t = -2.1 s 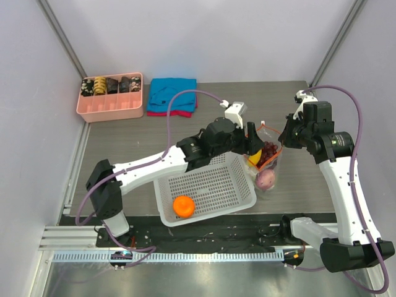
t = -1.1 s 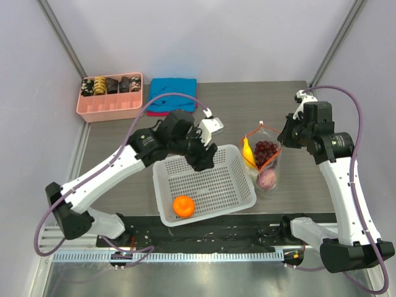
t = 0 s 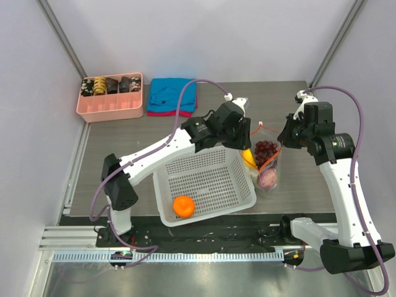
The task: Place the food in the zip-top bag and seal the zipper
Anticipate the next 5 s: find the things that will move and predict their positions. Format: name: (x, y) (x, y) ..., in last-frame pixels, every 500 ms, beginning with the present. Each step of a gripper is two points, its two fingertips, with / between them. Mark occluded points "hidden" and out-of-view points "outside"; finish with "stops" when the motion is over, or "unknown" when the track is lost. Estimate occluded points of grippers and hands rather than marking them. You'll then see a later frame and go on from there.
orange fruit: (184, 206) (184, 206) (184, 206) (184, 206) (184, 206) (184, 206) (185, 207) (191, 190) (243, 141) (266, 155) (254, 159)
yellow banana: (248, 153) (249, 153) (255, 158) (256, 161) hidden (254, 163) (255, 163) (255, 163) (255, 163) stops
pinkish-purple onion: (267, 179) (267, 179) (271, 179) (271, 178) (275, 178) (275, 178) (276, 178) (276, 178) (276, 178) (275, 178) (276, 173)
robot's left gripper: (242, 144)/(251, 145) (250, 143)/(251, 143) (259, 147)/(260, 147) (263, 145)/(263, 145) (250, 140)/(269, 161) (202, 149)/(205, 175) (186, 198)/(179, 219) (190, 192)/(185, 207) (240, 133)/(243, 154) (264, 148)/(269, 166) (261, 134)/(268, 157)

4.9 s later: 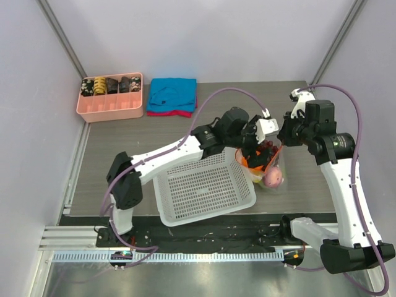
clear zip-top bag with orange zipper: (264, 163) (269, 149) (258, 140) (226, 155) (218, 161) (215, 162) (216, 163) (211, 169) (210, 180) (206, 188) (205, 186)
orange fruit: (252, 160) (259, 156) (253, 155) (229, 169) (220, 174) (218, 174) (220, 176) (222, 174) (218, 185) (213, 195) (214, 190)
yellow banana: (254, 170) (258, 159) (247, 154) (218, 171) (211, 174) (209, 174) (209, 179) (204, 184) (198, 189) (192, 195) (195, 193)
bunch of dark red grapes: (267, 152) (270, 140) (255, 133) (220, 151) (211, 155) (209, 155) (209, 159) (203, 167) (202, 173) (200, 179) (196, 177)
pinkish-purple onion: (273, 177) (283, 163) (272, 149) (239, 156) (230, 159) (228, 158) (229, 162) (223, 166) hidden hidden hidden
robot's left gripper: (263, 141)/(270, 163) (245, 115)/(255, 138) (200, 105)/(212, 128) (190, 134)/(196, 159) (193, 156)/(195, 168) (195, 156)/(198, 173) (196, 161)/(198, 167) (192, 164)/(192, 164) (190, 169)/(190, 169) (192, 167)/(192, 167) (192, 165)/(192, 165)
robot's right gripper: (279, 135)/(279, 135) (282, 122)/(282, 122) (267, 108)/(267, 108) (222, 124)/(222, 124) (210, 132)/(210, 132) (208, 132)/(208, 132) (207, 133)/(207, 133) (208, 140)/(211, 135) (209, 148)/(218, 130) (191, 170)/(194, 147) (190, 165)/(193, 153)

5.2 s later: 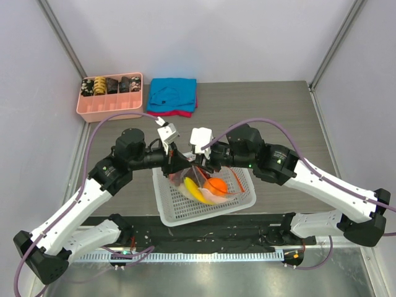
orange fruit: (215, 188) (214, 182) (212, 184) (212, 188) (213, 187) (213, 186) (214, 185) (217, 185) (223, 182) stops
yellow banana: (196, 192) (196, 189) (193, 190) (194, 193) (195, 194) (194, 194) (196, 193) (199, 193) (206, 192) stops
robot's left gripper: (192, 164)/(193, 164) (191, 161)/(192, 161) (190, 158)/(190, 158) (189, 146)/(192, 155) (190, 158)/(191, 168) (193, 162)/(193, 163) (190, 158)/(190, 159) (187, 144)/(189, 156) (195, 147)/(197, 167) (199, 157)/(200, 169) (197, 165)/(197, 165)
robot's right gripper: (190, 162)/(193, 153) (191, 158)/(191, 157) (196, 157)/(196, 156) (198, 159)/(198, 158) (195, 161)/(196, 160) (194, 161)/(194, 161) (202, 165)/(202, 165) (211, 165)/(211, 164) (200, 160)/(200, 159) stops

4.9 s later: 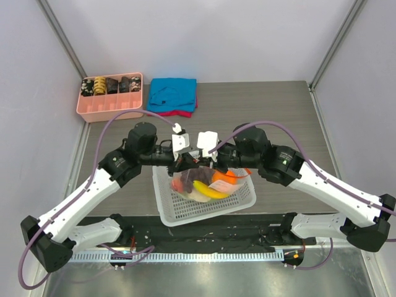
clear zip-top bag with orange zipper: (209, 182) (202, 182) (199, 180) (192, 173) (195, 174) (197, 171) (199, 169) (203, 173) (218, 169) (237, 122) (264, 106)
orange fruit: (224, 179) (218, 178) (215, 176) (212, 172) (213, 173) (214, 169) (216, 167) (217, 173) (227, 170) (242, 126) (261, 98)
yellow banana: (209, 191) (205, 190) (202, 188) (196, 183) (196, 184) (199, 181) (202, 178) (203, 184) (212, 182) (226, 121) (267, 93)
bunch of dark red grapes: (197, 177) (191, 176) (188, 173) (184, 167) (185, 167) (188, 165) (190, 164) (190, 168) (199, 166) (239, 110) (273, 105)
robot's left gripper: (199, 164)/(199, 165) (194, 163)/(194, 164) (191, 157)/(191, 157) (187, 150)/(187, 150) (185, 150)/(185, 150) (187, 149)/(187, 149) (193, 150)/(193, 150) (195, 152)/(195, 152) (177, 120)/(189, 136) (156, 96)/(172, 105) (157, 102)/(173, 111)
robot's right gripper: (198, 161)/(198, 160) (204, 162)/(204, 161) (214, 162)/(214, 161) (228, 165)/(228, 165) (240, 173)/(240, 172) (245, 180)/(248, 173) (224, 171)/(229, 155) (215, 165)/(215, 163) (216, 159)/(216, 159) (243, 107)/(243, 107) (274, 84)/(274, 84)

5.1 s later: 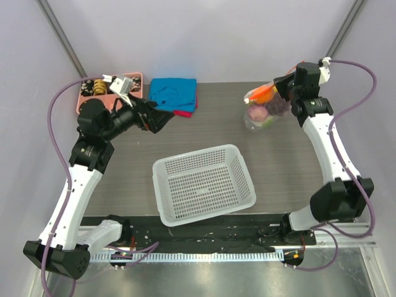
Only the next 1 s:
clear zip-top bag with orange zipper: (268, 105) (275, 98) (273, 107)
orange fruit: (264, 95) (273, 96) (271, 118)
yellow banana: (272, 90) (277, 86) (275, 107)
bunch of dark red grapes: (277, 106) (268, 105) (280, 104)
pinkish-purple onion: (258, 113) (261, 106) (259, 112)
robot's left gripper: (157, 103)/(173, 112) (158, 109)/(174, 118) (157, 128)/(174, 137)
robot's right gripper: (276, 80)/(276, 80) (285, 84)/(285, 84) (283, 117)/(287, 134)

